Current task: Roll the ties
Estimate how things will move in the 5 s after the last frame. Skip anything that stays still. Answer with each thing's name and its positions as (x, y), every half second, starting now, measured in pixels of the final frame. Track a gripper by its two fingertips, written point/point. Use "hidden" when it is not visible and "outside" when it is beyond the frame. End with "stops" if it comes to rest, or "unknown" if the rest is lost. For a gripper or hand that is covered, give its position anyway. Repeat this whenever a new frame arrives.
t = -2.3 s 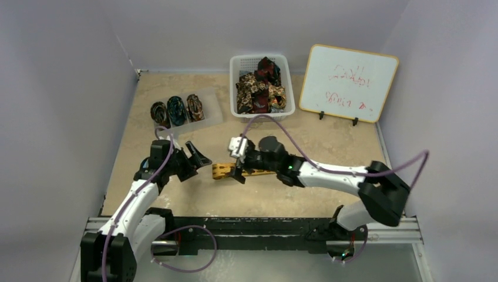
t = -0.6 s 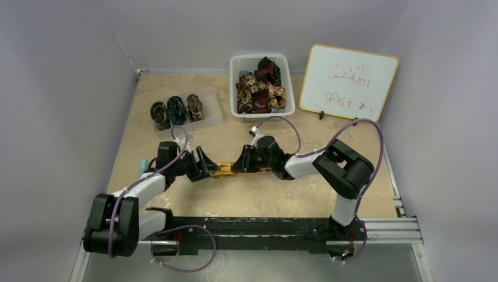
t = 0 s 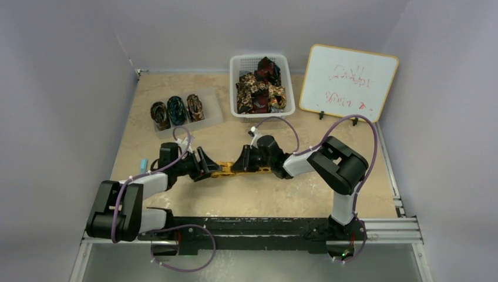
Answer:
robot's left gripper: (213, 173)/(221, 167) (218, 172)/(221, 170) (221, 167)/(225, 166) (220, 164)/(224, 162) (222, 162)/(226, 162) (225, 162)/(230, 162) (230, 164)/(240, 165) (241, 161)/(257, 162) (219, 160)/(235, 157) (217, 163)/(231, 159) (217, 164)/(231, 159)
robot's right gripper: (231, 168)/(233, 168) (231, 169)/(233, 169) (232, 167)/(236, 167) (234, 165)/(236, 165) (231, 164)/(233, 164) (236, 161)/(238, 161) (262, 153)/(268, 156) (260, 151)/(275, 156) (253, 157)/(264, 160) (244, 156)/(254, 158) (244, 161)/(250, 162)

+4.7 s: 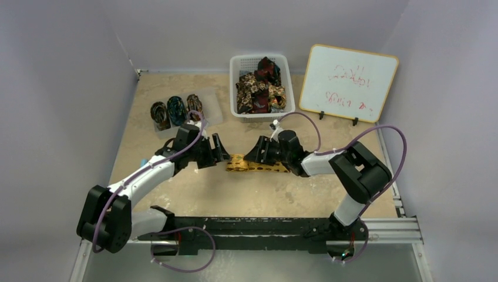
yellow patterned tie: (258, 164) (258, 164) (258, 164) (258, 164) (255, 162) (254, 161) (253, 160) (253, 158) (253, 157) (253, 157) (250, 154)
robot's left gripper: (217, 163)/(231, 158) (218, 164)/(231, 159) (219, 164)/(233, 160) (220, 166)/(233, 161) (222, 166)/(234, 162) (220, 165)/(232, 160) (216, 159)/(228, 155) (221, 157)/(231, 155) (225, 157)/(233, 155) (229, 158)/(232, 157) (230, 154)/(234, 153)
robot's right gripper: (244, 158)/(253, 160) (245, 161)/(249, 162) (244, 162)/(251, 163) (246, 168)/(251, 168) (243, 162)/(245, 162) (242, 163)/(246, 164) (240, 160)/(245, 161) (241, 154)/(245, 155) (241, 156)/(244, 156) (241, 156)/(244, 156) (244, 149)/(248, 149)

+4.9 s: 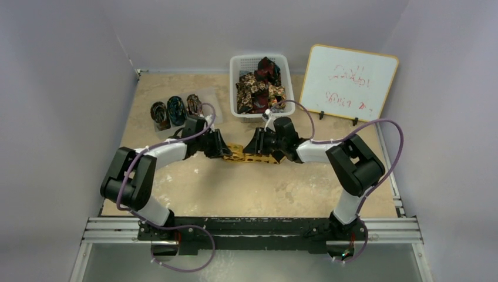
robot's left gripper: (228, 154)/(232, 153) (227, 152)/(231, 151) (228, 153)/(233, 153) (230, 151)/(235, 151) (237, 151)/(245, 153) (253, 151)/(265, 153) (245, 145)/(259, 145) (226, 150)/(237, 147) (232, 150)/(242, 147) (237, 154)/(246, 150) (241, 158)/(248, 153)
robot's right gripper: (244, 151)/(248, 151) (247, 147)/(248, 147) (239, 151)/(240, 151) (270, 138)/(272, 139) (279, 142)/(281, 143) (273, 147)/(277, 148) (267, 143)/(273, 145) (253, 145)/(258, 146) (256, 148)/(259, 148) stops

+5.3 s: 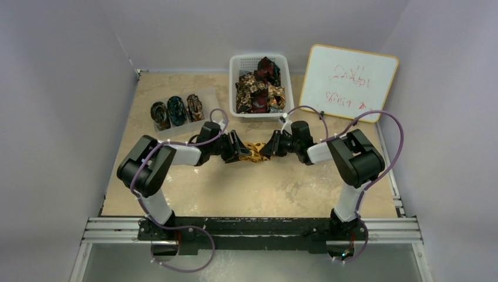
robot's left gripper: (244, 158)/(251, 153) (244, 157)/(252, 152) (243, 159)/(253, 152) (246, 158)/(255, 150) (247, 155)/(255, 148) (246, 150)/(255, 145) (245, 151)/(254, 148) (243, 157)/(252, 154) (242, 163)/(252, 162) (241, 161)/(254, 160) (234, 169)/(250, 163)
robot's right gripper: (260, 152)/(261, 152) (259, 146)/(261, 147) (256, 143)/(260, 144) (256, 143)/(260, 143) (258, 143)/(263, 144) (267, 139)/(274, 140) (268, 148)/(270, 148) (266, 156)/(270, 157) (259, 156)/(262, 157) stops

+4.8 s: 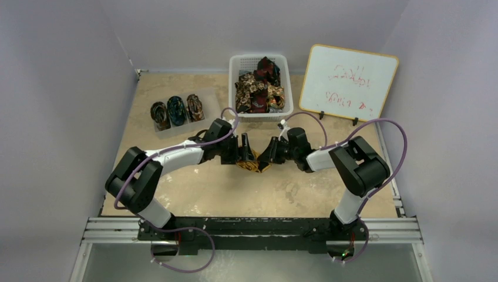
yellow patterned tie: (252, 160) (251, 159) (250, 159) (250, 159) (249, 158) (247, 145) (224, 112) (215, 92) (208, 93) (208, 96) (207, 100)
robot's left gripper: (239, 162)/(255, 160) (236, 172)/(249, 163) (246, 167)/(254, 156) (250, 164)/(256, 156) (249, 162)/(253, 159) (247, 152)/(252, 150) (225, 116)/(231, 115) (214, 98)/(219, 96) (207, 98)/(211, 96) (208, 100)/(213, 97) (207, 104)/(212, 101)
robot's right gripper: (258, 158)/(260, 159) (257, 158)/(259, 158) (256, 158)/(258, 158) (257, 159)/(258, 159) (257, 162)/(261, 163) (268, 150)/(274, 151) (270, 149)/(276, 151) (268, 144)/(273, 145) (266, 143)/(270, 144) (265, 147)/(270, 148) (264, 147)/(269, 148)

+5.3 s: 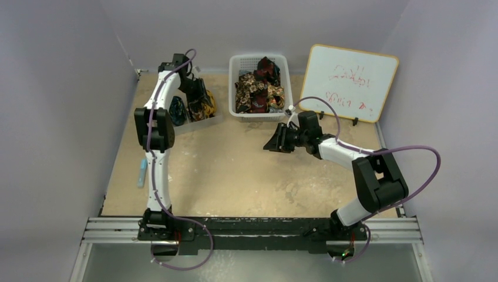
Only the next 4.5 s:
robot's left gripper: (208, 108)/(213, 106) (205, 110)/(217, 103) (204, 107)/(217, 99) (200, 90)/(213, 85) (205, 90)/(212, 88) (206, 93)/(214, 90) (206, 90)/(212, 88) (205, 90)/(214, 87) (202, 83)/(214, 80) (185, 117)/(203, 114)
robot's right gripper: (264, 147)/(269, 149) (264, 148)/(269, 150) (264, 149)/(269, 150) (264, 149)/(269, 150) (263, 150)/(268, 151) (262, 148)/(267, 149) (262, 147)/(267, 149) (263, 141)/(270, 142) (275, 117)/(289, 119) (293, 97)/(314, 100)

